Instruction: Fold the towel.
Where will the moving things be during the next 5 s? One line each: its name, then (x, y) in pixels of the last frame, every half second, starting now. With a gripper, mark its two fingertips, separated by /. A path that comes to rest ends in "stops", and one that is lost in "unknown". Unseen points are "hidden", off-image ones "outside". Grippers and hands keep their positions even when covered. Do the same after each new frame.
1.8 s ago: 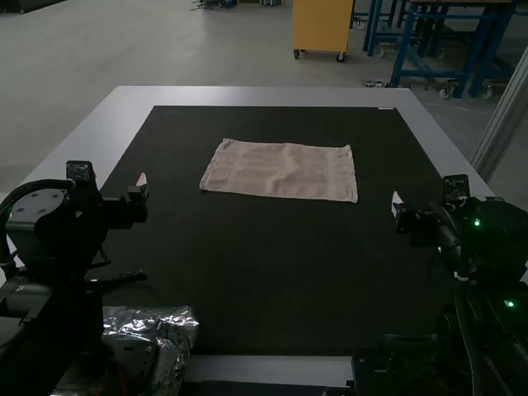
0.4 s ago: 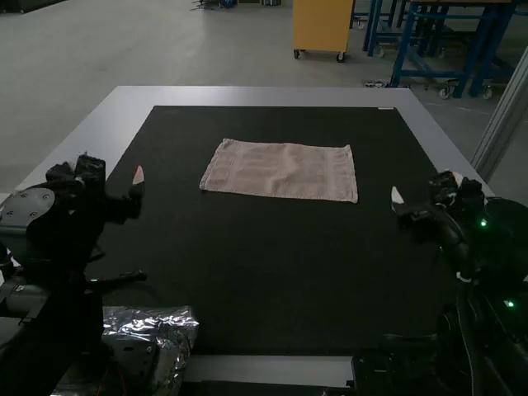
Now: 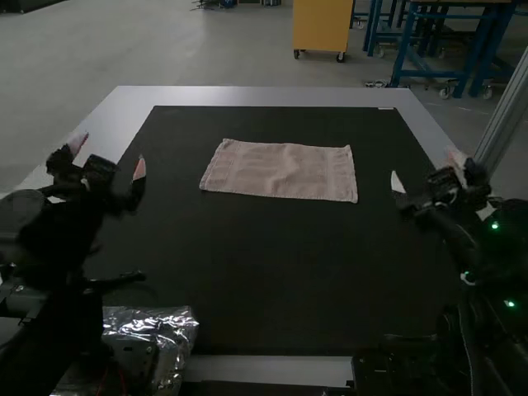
robot's left gripper: (86, 141)/(139, 161) (91, 104)/(143, 119) (139, 143)/(176, 150) (160, 144)/(193, 150) (181, 149)/(210, 154) (194, 145)/(221, 149) (200, 145)/(227, 149) (204, 148)/(229, 151) (206, 151)/(231, 154) (221, 154)/(221, 154) (222, 154)/(222, 154)
robot's right gripper: (398, 177)/(446, 153) (414, 119)/(465, 108) (382, 177)/(418, 178) (348, 163)/(379, 162) (338, 161)/(367, 160) (333, 163)/(360, 161) (337, 161)/(363, 159) (335, 158)/(360, 157) (334, 160)/(359, 159) (350, 162)/(350, 162) (349, 162)/(349, 162)

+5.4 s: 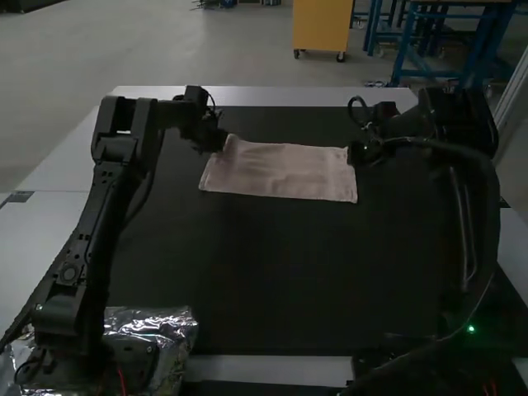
pink towel: (280, 170) (278, 169) (276, 168) (274, 176) (274, 181) (275, 184) (275, 184) (275, 184) (288, 182) (284, 183) (274, 183)
robot's left gripper: (223, 149)/(223, 149) (217, 143)/(217, 143) (213, 141)/(213, 141) (207, 155)/(207, 155) (200, 179)/(207, 179) (175, 175)/(203, 173) (176, 170)/(204, 167) (176, 170)/(204, 167) (177, 168)/(205, 165) (178, 158)/(207, 156) (178, 157)/(207, 156)
robot's right gripper: (348, 161)/(348, 161) (354, 149)/(354, 149) (356, 143)/(356, 143) (357, 160)/(357, 160) (352, 179)/(362, 180) (343, 177)/(369, 180) (338, 179)/(364, 181) (343, 187)/(347, 187) (357, 182)/(357, 182) (335, 175)/(335, 175) (299, 174)/(299, 174)

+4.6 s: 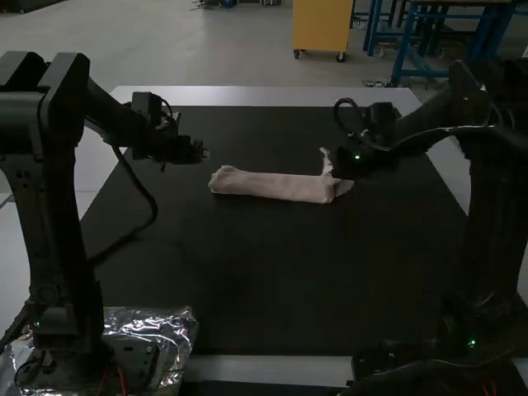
pink towel: (282, 184) (272, 182) (262, 181) (254, 180) stops
robot's left gripper: (178, 158)/(207, 156) (179, 156)/(207, 154) (178, 166)/(206, 164) (175, 158)/(204, 157) (156, 165)/(185, 162) (168, 159)/(197, 158) (176, 155)/(205, 153) (176, 154)/(205, 153) (175, 147)/(205, 146) (176, 146)/(205, 145) (175, 151)/(205, 149)
robot's right gripper: (326, 172)/(326, 172) (289, 174)/(289, 174) (260, 170)/(260, 170) (237, 164)/(237, 164) (223, 164)/(232, 164) (226, 148)/(226, 148) (249, 141)/(249, 141) (248, 157)/(248, 157) (247, 165)/(247, 165) (236, 173)/(236, 173) (232, 179)/(232, 179)

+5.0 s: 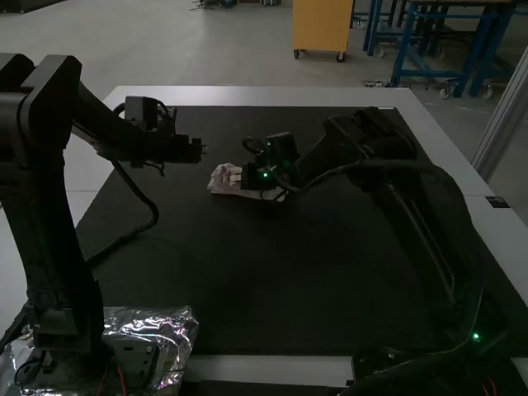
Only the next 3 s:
robot's left gripper: (175, 151)/(205, 149) (179, 146)/(209, 145) (167, 91)/(202, 92) (105, 36)/(154, 38) (10, 35)/(81, 39) (15, 70)/(87, 76) (99, 166)/(148, 174)
robot's right gripper: (232, 179)/(232, 179) (241, 154)/(241, 154) (277, 41)/(300, 51) outside/(419, 8) (480, 32)/outside (461, 102)/(526, 100) (430, 181)/(483, 180)

